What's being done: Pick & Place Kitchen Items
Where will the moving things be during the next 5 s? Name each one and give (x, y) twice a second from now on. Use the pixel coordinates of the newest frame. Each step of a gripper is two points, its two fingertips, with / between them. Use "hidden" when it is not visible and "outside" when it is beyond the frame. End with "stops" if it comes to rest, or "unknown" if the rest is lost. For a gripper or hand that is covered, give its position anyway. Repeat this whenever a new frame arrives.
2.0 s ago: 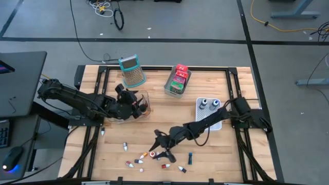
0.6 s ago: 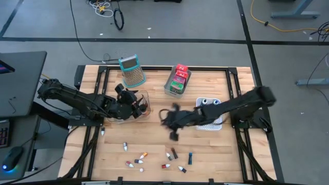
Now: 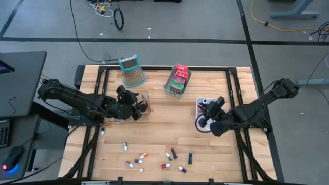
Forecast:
red bottle with white cap: (201, 107) (207, 104) (210, 103) (209, 104) hidden (209, 104) stops
robot's left gripper: (139, 94)/(144, 100) (139, 94)/(144, 100) (139, 94)/(144, 100) (141, 93)/(145, 100) (141, 94)/(145, 101) (146, 106)/(148, 114) (149, 107)/(152, 113) (121, 130)/(125, 134) (104, 129)/(110, 131) (101, 133)/(106, 135) (102, 130)/(109, 133)
robot's right gripper: (198, 105)/(199, 104) (205, 103)/(206, 102) (208, 98)/(209, 97) (205, 99)/(209, 96) (194, 99)/(199, 94) (186, 111)/(188, 105) (184, 107)/(187, 101) (184, 104)/(186, 97) (184, 101)/(186, 95) stops

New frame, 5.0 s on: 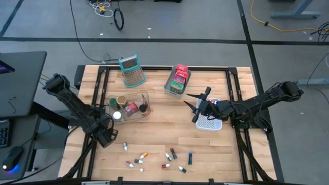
robot's left gripper: (102, 130)/(109, 133) (94, 133)/(101, 135) (95, 133)/(103, 135) (99, 132)/(106, 134) (101, 130)/(108, 132) (103, 130)/(109, 132) (104, 130)/(109, 132) (107, 131)/(109, 132) (109, 131)/(111, 132) (118, 129)/(120, 130) (127, 128)/(129, 130)

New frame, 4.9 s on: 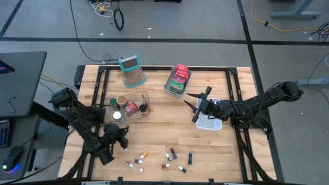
small black dropper bottle: (127, 127) (140, 124) (155, 120) (168, 115) (174, 112) (175, 111) stops
robot's left gripper: (126, 129)/(128, 130) (136, 127)/(138, 129) (152, 122)/(154, 124) (167, 113)/(168, 116) (174, 110)/(175, 113) (174, 111)/(175, 114) (176, 110)/(177, 114) (177, 108)/(178, 112) stops
robot's right gripper: (184, 100)/(187, 94) (184, 100)/(187, 94) (182, 103)/(185, 96) (180, 114)/(180, 107) (177, 119)/(176, 110) (175, 113)/(176, 104) (176, 115)/(175, 106) (176, 113)/(175, 106) (176, 110)/(176, 105) stops

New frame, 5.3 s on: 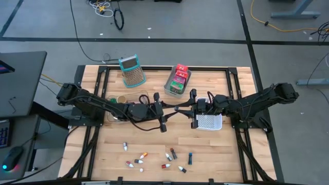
small black dropper bottle: (176, 108) (188, 104) (202, 109) (202, 111) hidden (203, 117) (203, 117) (203, 117) (203, 117) hidden hidden
robot's left gripper: (177, 107)/(178, 112) (168, 101)/(172, 108) (165, 106)/(168, 112) (165, 108)/(168, 115) (167, 113)/(169, 120) (167, 113)/(169, 121) (167, 109)/(169, 116) (168, 112)/(169, 119) (168, 112)/(169, 119) (156, 99)/(158, 106) (139, 92)/(142, 99)
robot's right gripper: (175, 110)/(175, 106) (186, 106)/(187, 102) (203, 113)/(204, 111) (202, 114)/(204, 110) (189, 114)/(190, 107) (195, 147)/(190, 141) (192, 163)/(187, 158) (191, 161)/(187, 156) (190, 158)/(187, 155) (188, 150)/(186, 147) (204, 117)/(205, 114)

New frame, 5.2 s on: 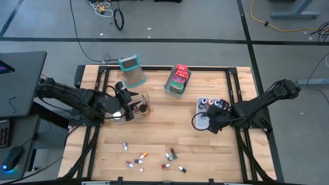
robot's right gripper: (209, 117)/(211, 114) (207, 117)/(210, 112) (182, 124)/(183, 117) (173, 150)/(173, 143) (172, 152)/(172, 145) (172, 152)/(173, 146) (170, 154)/(172, 147) (173, 147)/(174, 143) (174, 147)/(174, 144) (176, 137)/(177, 134) (195, 109)/(197, 107)

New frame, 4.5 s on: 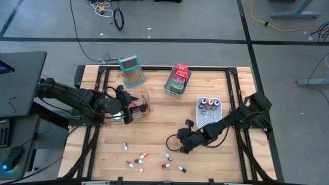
robot's right gripper: (176, 137)/(177, 134) (195, 109)/(197, 107) (202, 115)/(205, 112) (190, 118)/(193, 111) (180, 154)/(179, 147) (180, 171)/(180, 164) (182, 170)/(183, 163) (180, 161)/(181, 158) (194, 128)/(195, 125) (209, 117)/(211, 115) (208, 117)/(211, 112)

